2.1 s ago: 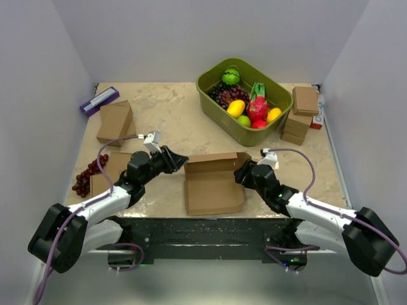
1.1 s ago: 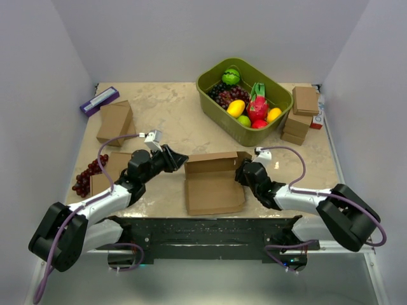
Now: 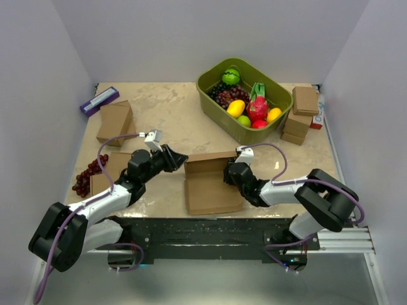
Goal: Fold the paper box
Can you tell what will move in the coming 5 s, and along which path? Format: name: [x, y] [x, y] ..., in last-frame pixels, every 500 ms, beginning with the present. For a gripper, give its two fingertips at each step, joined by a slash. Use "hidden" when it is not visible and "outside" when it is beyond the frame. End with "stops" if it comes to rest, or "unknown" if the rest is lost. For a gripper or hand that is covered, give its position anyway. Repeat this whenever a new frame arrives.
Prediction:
open brown cardboard box: [213, 182] [213, 183] [214, 183] [214, 183] [215, 182] [216, 182] [206, 167] [203, 163] [206, 168] [207, 172] [208, 172]
robot's left gripper: [184, 156]/[187, 156] [184, 156]/[187, 156] [184, 156]/[187, 156] [183, 156]/[186, 157] [184, 156]/[187, 156] [186, 154]/[190, 154] [170, 138]/[187, 140] [190, 181]/[201, 187] [209, 191]/[215, 195] [214, 193]/[219, 196] [214, 192]/[219, 194]
robot's right gripper: [224, 170]/[229, 170] [220, 170]/[232, 170] [237, 173]/[251, 174] [243, 170]/[255, 172] [241, 169]/[242, 169] [237, 171]/[238, 171] [237, 171]/[237, 171] [237, 169]/[238, 169] [234, 164]/[235, 164] [229, 170]/[233, 170] [228, 157]/[244, 158]

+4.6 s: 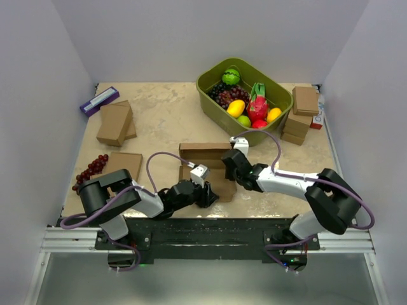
open brown cardboard box: [207, 172] [208, 172] [208, 172] [204, 172] [202, 175] [201, 175] [201, 176] [199, 176] stops
robot's left gripper: [214, 193]/[219, 196] [214, 192]/[219, 194] [214, 192]/[219, 194] [214, 192]/[219, 194] [216, 193]/[220, 195] [217, 193]/[220, 195] [213, 193]/[222, 198] [209, 177]/[221, 185] [196, 144]/[211, 152] [193, 140]/[206, 149] [189, 139]/[201, 147]
robot's right gripper: [228, 170]/[233, 170] [234, 152]/[249, 154] [241, 160]/[253, 161] [228, 158]/[239, 155] [222, 158]/[232, 154] [215, 160]/[224, 155] [214, 157]/[227, 150] [230, 153]/[244, 150] [228, 155]/[241, 154] [224, 155]/[237, 152] [222, 156]/[234, 152]

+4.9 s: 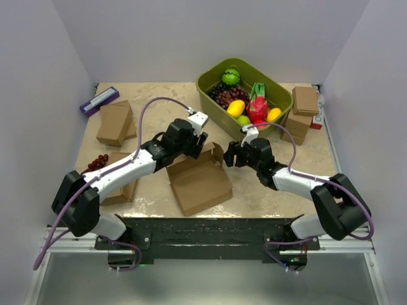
open brown cardboard box: [199, 179] [199, 179] [200, 179] [204, 178] [204, 177] [202, 177] [201, 180] [200, 184] [199, 188] stops
robot's left gripper: [189, 139]/[201, 147] [191, 140]/[202, 147] [194, 141]/[204, 148] [195, 141]/[204, 148] [197, 144]/[205, 151] [190, 146]/[203, 157] [189, 153]/[196, 159] [195, 162]/[199, 167] stops
robot's right gripper: [222, 156]/[235, 152] [218, 161]/[229, 156] [214, 162]/[223, 157] [211, 155]/[217, 151] [206, 150]/[215, 143] [205, 149]/[213, 142] [207, 148]/[218, 140] [226, 153]/[237, 149] [218, 174]/[226, 169] [225, 163]/[231, 160] [216, 162]/[221, 158]

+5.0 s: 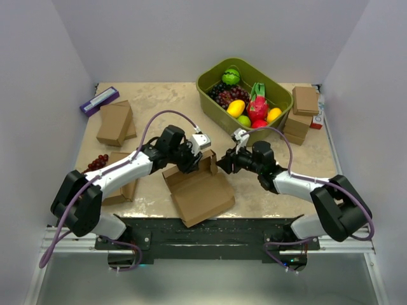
robot's right gripper: [216, 162]/[221, 158] [209, 163]/[213, 158] [206, 161]/[209, 156] [205, 159]/[208, 156] [210, 153]/[212, 151] [214, 148]/[215, 147] [213, 150]/[217, 148] [212, 159]/[218, 156] [212, 162]/[218, 159] [210, 160]/[215, 157] [212, 158]/[213, 157]

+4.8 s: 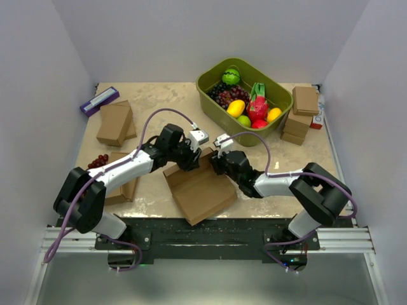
open brown cardboard box: [200, 186] [201, 183] [201, 182] [202, 182] [198, 174] [199, 173] [200, 168] [202, 174] [202, 186] [207, 186] [208, 179]
robot's left gripper: [195, 162]/[199, 166] [196, 160]/[200, 164] [197, 158]/[200, 163] [196, 159]/[200, 163] [185, 155]/[190, 158] [182, 155]/[187, 157] [174, 148]/[189, 153] [174, 130]/[188, 145] [186, 142]/[195, 159] [198, 162]/[198, 163] [193, 152]/[193, 152]
robot's right gripper: [211, 158]/[212, 157] [213, 155]/[214, 155] [215, 154]/[216, 153] [214, 155]/[221, 153] [220, 159]/[239, 157] [220, 179]/[234, 181] [225, 170]/[225, 170] [224, 161]/[225, 161] [219, 169]/[219, 169] [217, 172]/[217, 172] [227, 149]/[247, 141]

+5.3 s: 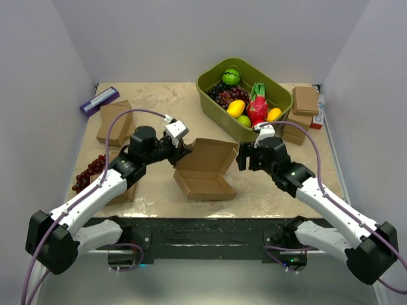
open brown cardboard box: [205, 169] [204, 169] [204, 168] [205, 167] [208, 160] [209, 155] [206, 161] [206, 164] [205, 165] [203, 166] [201, 168]
robot's left gripper: [191, 149]/[191, 149] [191, 149]/[191, 149] [192, 148]/[192, 148] [190, 145]/[193, 148] [175, 138]/[190, 150] [166, 137]/[182, 147] [172, 136]/[184, 146] [182, 143]/[183, 144] [170, 136]/[184, 146] [173, 139]/[182, 146] [176, 142]/[180, 146]
robot's right gripper: [237, 158]/[254, 155] [231, 151]/[245, 149] [228, 151]/[238, 149] [231, 150]/[231, 150] [239, 149]/[239, 149] [241, 149]/[241, 149] [237, 154]/[237, 154] [237, 155]/[237, 155] [236, 155]/[236, 155] [232, 158]/[232, 158] [232, 158]/[232, 158]

